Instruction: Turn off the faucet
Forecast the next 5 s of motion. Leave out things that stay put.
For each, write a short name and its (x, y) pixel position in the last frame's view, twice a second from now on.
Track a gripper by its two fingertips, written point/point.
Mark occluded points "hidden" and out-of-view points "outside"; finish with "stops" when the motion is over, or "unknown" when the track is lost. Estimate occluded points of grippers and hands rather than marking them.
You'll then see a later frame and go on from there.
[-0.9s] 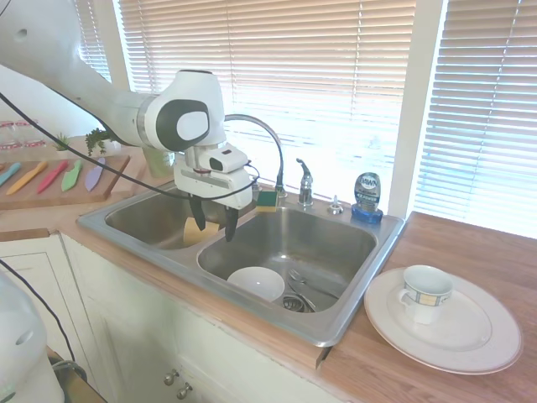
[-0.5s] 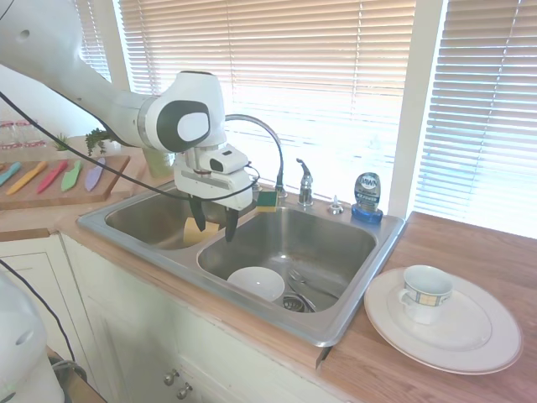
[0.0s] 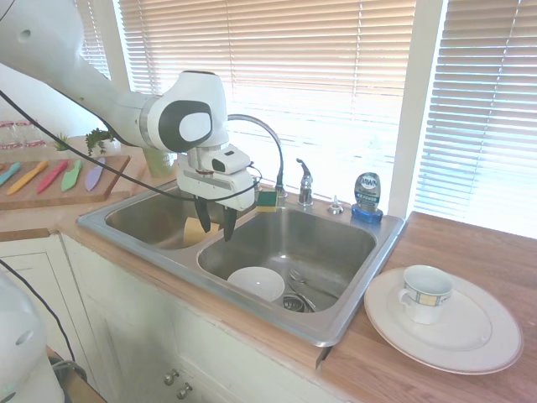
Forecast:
gripper: (230, 236)/(209, 227) (225, 234)/(213, 229) (222, 227)/(221, 226) (261, 186)/(261, 186) (287, 146)/(287, 146) (310, 146)/(310, 146) (312, 161)/(312, 161) (308, 161)/(308, 161) (304, 163)/(304, 163) (300, 169)/(300, 169) (294, 168)/(294, 168)

